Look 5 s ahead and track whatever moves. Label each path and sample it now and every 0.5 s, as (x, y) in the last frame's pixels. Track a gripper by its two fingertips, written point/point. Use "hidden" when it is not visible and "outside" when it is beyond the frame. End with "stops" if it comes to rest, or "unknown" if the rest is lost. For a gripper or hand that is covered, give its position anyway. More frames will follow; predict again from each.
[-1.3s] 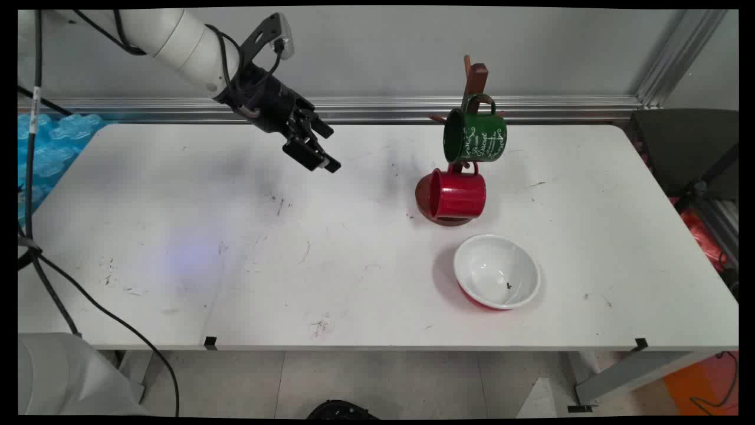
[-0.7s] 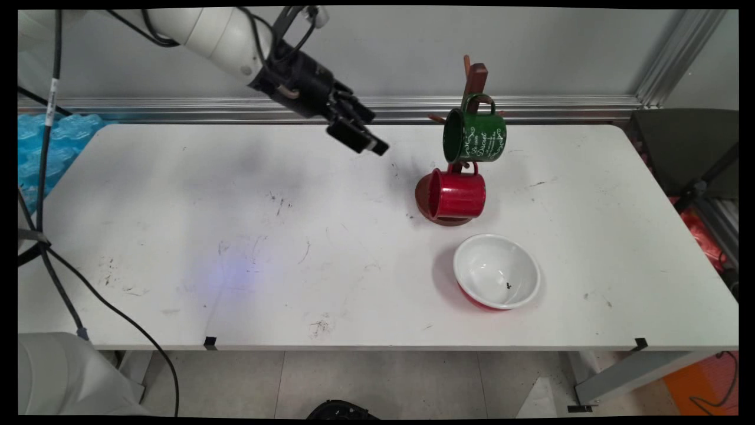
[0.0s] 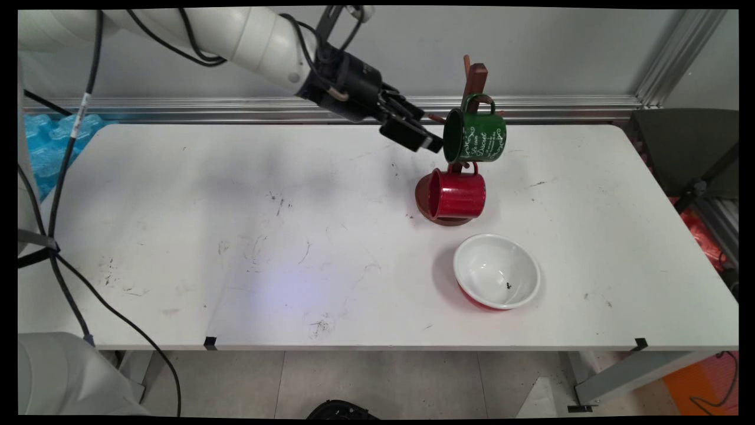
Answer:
green mug with white lettering: (475, 135) (475, 135) (475, 135) (475, 135) (478, 133) (482, 131) (486, 130) (489, 131) (476, 135) (437, 140) (389, 146)
black robot gripper: (439, 146)/(422, 116) (457, 150)/(441, 120) (469, 150)/(453, 124) (476, 148)/(463, 127) (481, 147)/(470, 130) (484, 145)/(477, 134) (488, 144)/(483, 137) (492, 146)/(488, 138) (478, 150)/(474, 143) (435, 156)/(434, 147) (383, 160)/(385, 152)

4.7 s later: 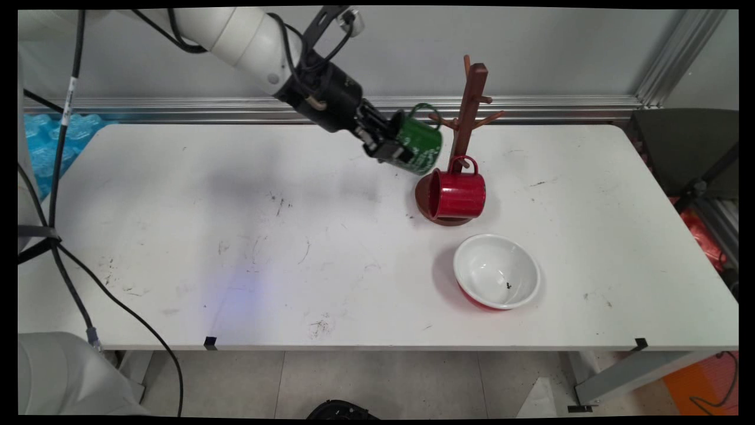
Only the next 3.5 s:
green mug with white lettering: (414, 142) (367, 149) (337, 151) (319, 155) (317, 164) (316, 171) stops
black robot gripper: (410, 157)/(410, 149) (360, 163)/(363, 154) (328, 164)/(333, 157) (310, 167)/(315, 160) (306, 176)/(311, 169) (307, 182)/(312, 175) (308, 189)/(313, 176) (304, 202)/(315, 171)

